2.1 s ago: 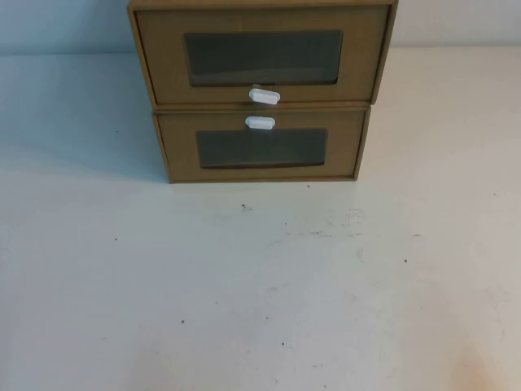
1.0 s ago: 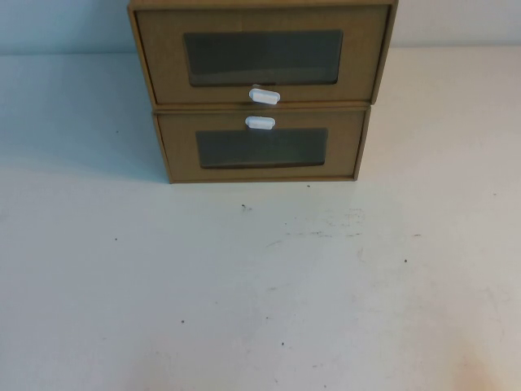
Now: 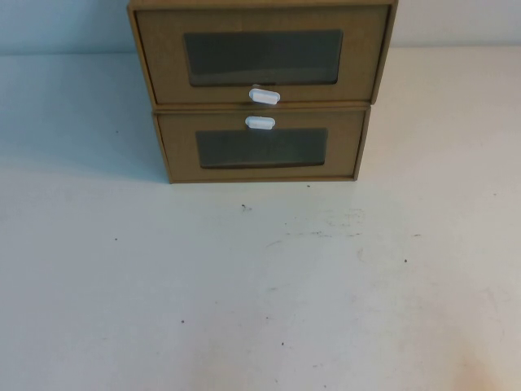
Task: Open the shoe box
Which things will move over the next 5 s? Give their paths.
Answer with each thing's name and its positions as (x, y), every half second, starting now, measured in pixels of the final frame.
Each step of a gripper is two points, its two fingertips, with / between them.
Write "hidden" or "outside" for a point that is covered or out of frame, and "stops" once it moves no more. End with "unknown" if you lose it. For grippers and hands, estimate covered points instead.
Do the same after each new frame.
left gripper: outside outside outside (38, 247)/(44, 265) (156, 88)/(155, 122) outside outside outside outside outside outside

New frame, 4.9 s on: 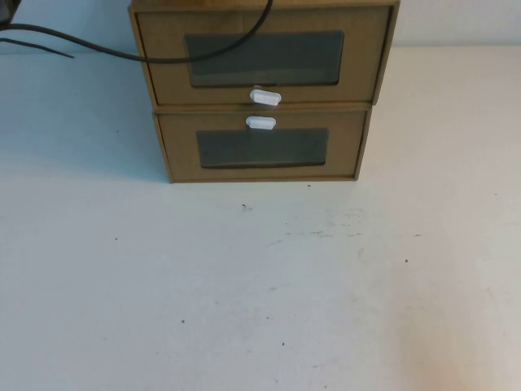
brown cardboard shoe box with windowed drawer: (264, 51) (264, 51) (265, 53) (267, 55) (268, 57) (269, 58) (269, 59) (271, 59) (273, 60) (274, 61) (280, 63)
right gripper: outside outside (404, 226)/(407, 242) (349, 166)/(347, 183) (301, 115)/(296, 135) (284, 105)/(280, 127) (268, 95)/(265, 119) (269, 98)/(266, 118) (270, 101)/(268, 117) (271, 104)/(269, 116) (276, 108)/(274, 121)

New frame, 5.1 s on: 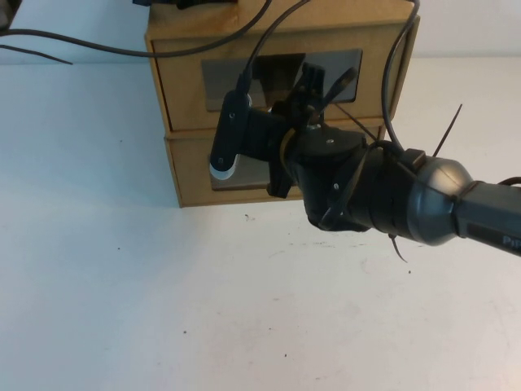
brown cardboard shoe box with windowed drawer: (281, 64) (284, 69) (288, 82) (290, 104) (292, 129) (295, 142) stops
right gripper: (277, 109)/(275, 121) (282, 121)/(279, 134) (286, 146)/(283, 159) (284, 193)/(281, 206) (285, 239)/(282, 254) (296, 260)/(290, 285) (320, 220)/(317, 250) (347, 145)/(352, 173) outside outside outside

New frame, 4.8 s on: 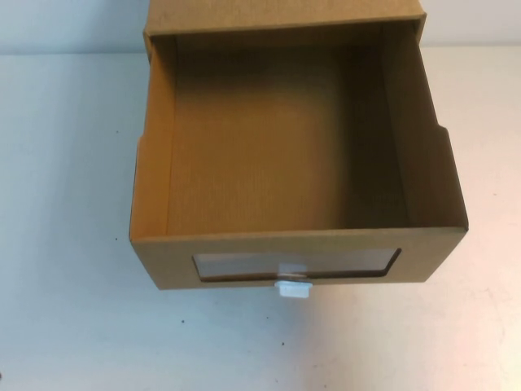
left gripper: outside (3, 319)/(14, 323) (3, 319)/(14, 323) (3, 319)/(14, 323) (3, 319)/(14, 323) (3, 319)/(14, 323) (3, 319)/(14, 323) outside outside outside (1, 363)/(9, 364)

